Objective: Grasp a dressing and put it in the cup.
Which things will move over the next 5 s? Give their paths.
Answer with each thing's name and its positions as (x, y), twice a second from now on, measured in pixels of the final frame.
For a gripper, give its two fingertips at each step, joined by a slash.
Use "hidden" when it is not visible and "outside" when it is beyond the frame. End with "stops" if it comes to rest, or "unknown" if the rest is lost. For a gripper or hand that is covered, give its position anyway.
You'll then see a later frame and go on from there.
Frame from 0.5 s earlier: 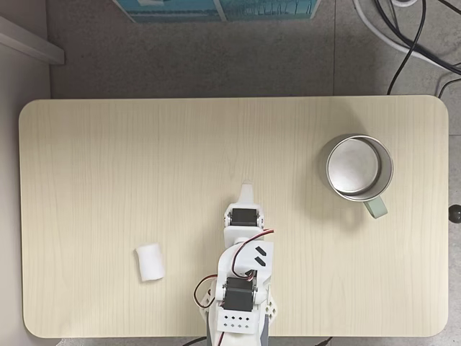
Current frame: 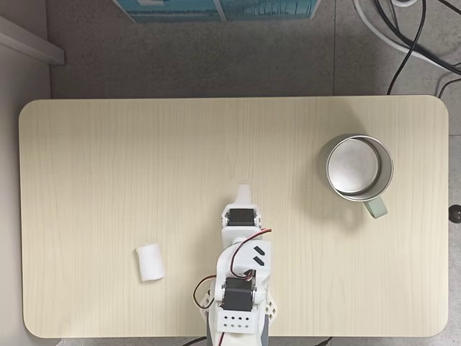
white gauze dressing roll: (150, 262) (150, 262) (150, 262) (150, 262) hidden hidden hidden hidden hidden (214, 190) (327, 163)
white robot gripper: (244, 184)/(243, 189) (230, 186)/(232, 190) (215, 188)/(220, 191) (172, 225)/(176, 231) (161, 244)/(170, 261) (147, 248)/(165, 262) (144, 251)/(161, 262) (144, 254)/(158, 262) (156, 237)/(169, 241) (207, 191)/(218, 193) (320, 152)/(322, 165)

